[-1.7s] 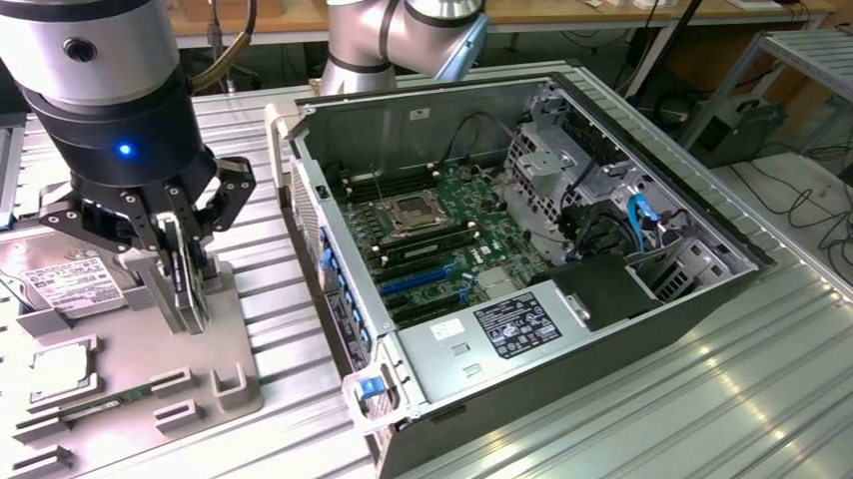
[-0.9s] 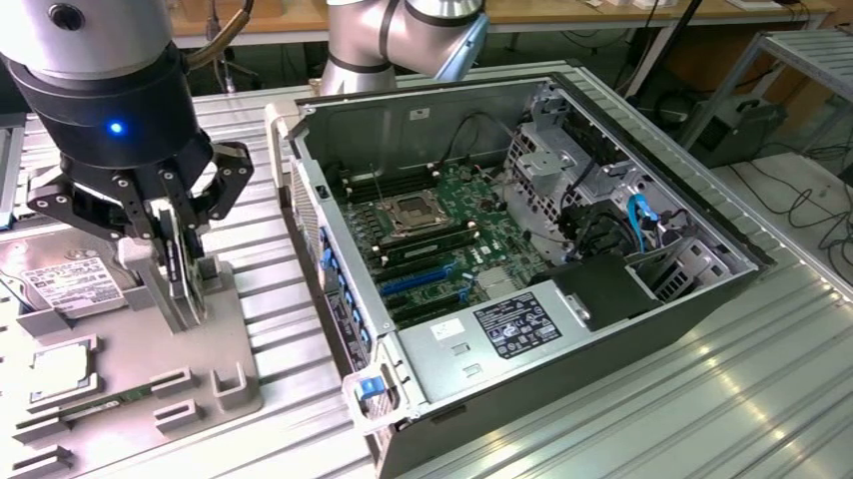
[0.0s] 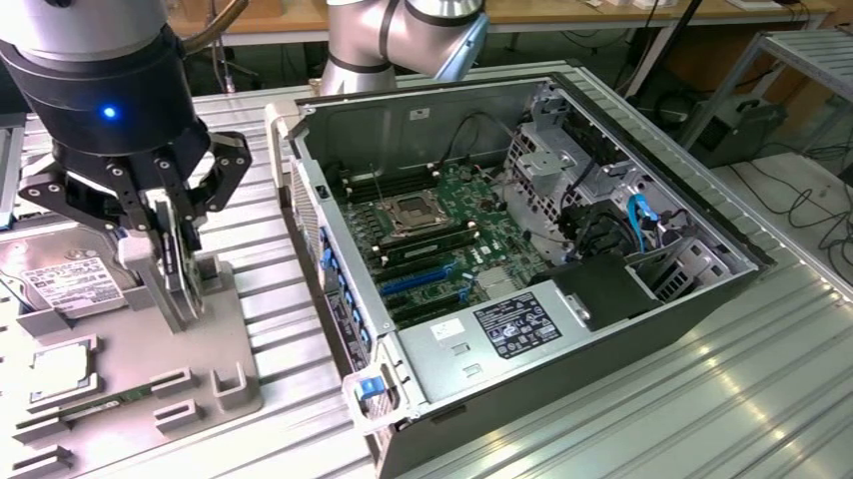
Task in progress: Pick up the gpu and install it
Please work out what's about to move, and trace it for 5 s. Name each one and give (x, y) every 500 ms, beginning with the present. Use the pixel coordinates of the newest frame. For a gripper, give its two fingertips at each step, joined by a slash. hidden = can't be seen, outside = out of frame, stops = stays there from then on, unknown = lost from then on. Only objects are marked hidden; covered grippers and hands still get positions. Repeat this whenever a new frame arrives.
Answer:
graphics card: (177, 258) (176, 253) (174, 248) (172, 244) (171, 239) (169, 235) (167, 230) (165, 226) (163, 221) (160, 215) (158, 211)
gripper: (193, 246)/(169, 251) (192, 242)/(167, 248) (190, 238)/(165, 243) (188, 234)/(163, 240) (187, 231)/(162, 236) (185, 228)/(160, 233) (184, 224)/(158, 229) (182, 220)/(156, 225) (180, 216)/(154, 221) (178, 211)/(152, 216) (176, 206)/(149, 211)

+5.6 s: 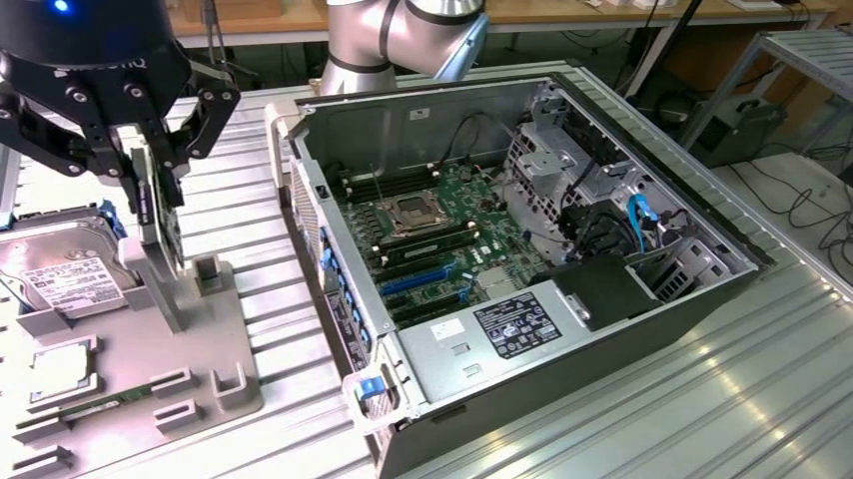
graphics card: (156, 205) (154, 202) (152, 198) (150, 194) (148, 189) (145, 184) (144, 180) (143, 178) (144, 177) (149, 176) (153, 175)
gripper: (175, 201)/(147, 206) (173, 197)/(145, 202) (171, 192)/(143, 197) (169, 188)/(140, 192) (167, 183)/(138, 188) (165, 178)/(136, 183) (163, 173)/(133, 177) (162, 172)/(133, 176) (165, 171)/(135, 176) (169, 171)/(140, 175) (173, 170)/(144, 175)

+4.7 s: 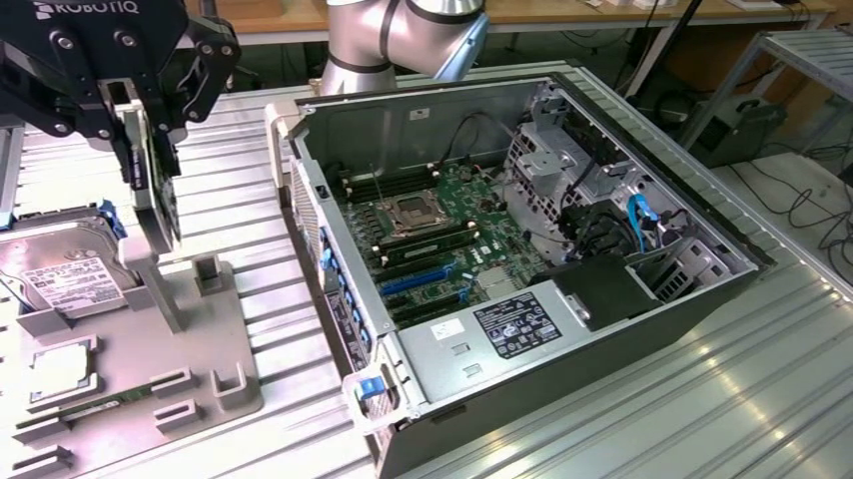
graphics card: (151, 176) (154, 175) (157, 174) (160, 174) (162, 174) (165, 173) (167, 173) (170, 173) (173, 172) stops
gripper: (171, 171)/(141, 175) (174, 170)/(145, 175) (176, 170)/(147, 174) (179, 169)/(150, 174) (182, 169)/(153, 173) (184, 169)/(155, 173) (186, 168)/(158, 173) (189, 168)/(160, 172) (192, 168)/(164, 172) stops

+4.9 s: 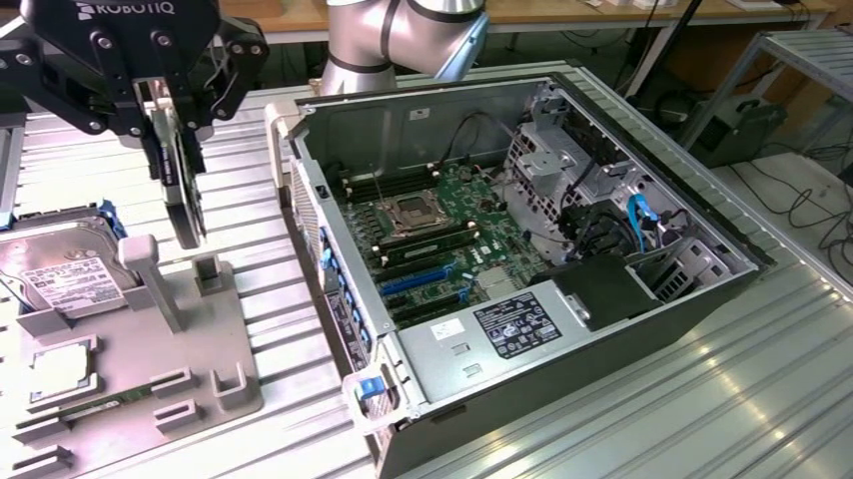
graphics card: (177, 172) (180, 172) (182, 172) (185, 170) (188, 170) (191, 170) (193, 169) (196, 169) (199, 169) stops
gripper: (195, 168)/(167, 172) (197, 168)/(169, 172) (199, 167)/(171, 172) (201, 167)/(172, 172) (203, 167)/(175, 171) (205, 167)/(177, 171) (208, 166)/(180, 171) (209, 166)/(182, 171) (212, 166)/(184, 170) stops

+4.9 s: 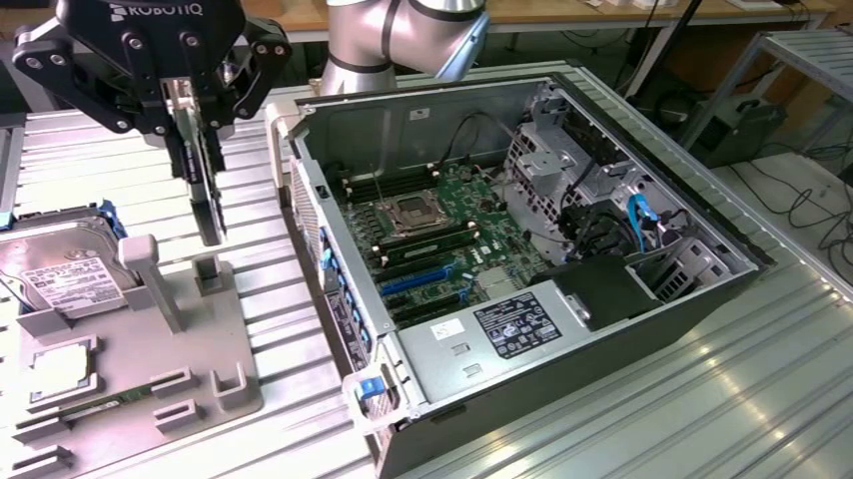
graphics card: (204, 169) (207, 168) (210, 168) (213, 167) (216, 167) (219, 166) (223, 165) (227, 165) (233, 165) (237, 165) (241, 164)
gripper: (216, 166)/(189, 170) (219, 165)/(192, 170) (222, 165)/(195, 170) (224, 165)/(197, 169) (227, 165)/(200, 169) (230, 164)/(204, 169) (233, 164)/(207, 168) (238, 164)/(211, 168) (242, 163)/(216, 168) (245, 163)/(220, 167) (250, 163)/(224, 167)

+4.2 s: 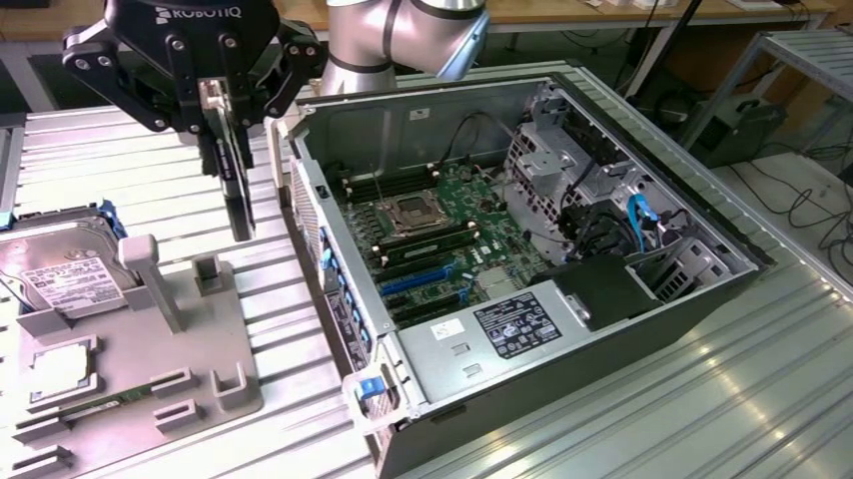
graphics card: (235, 165) (239, 164) (243, 164) (247, 163) (251, 162) (254, 162) (259, 162) (264, 161) (269, 160) (274, 159) (279, 159)
gripper: (243, 163)/(217, 167) (247, 163)/(221, 167) (251, 163)/(226, 167) (255, 163)/(229, 167) (258, 162)/(233, 166) (262, 162)/(236, 166) (265, 162)/(241, 166) (272, 161)/(247, 165) (275, 161)/(251, 165) (279, 161)/(254, 165) (283, 161)/(259, 165)

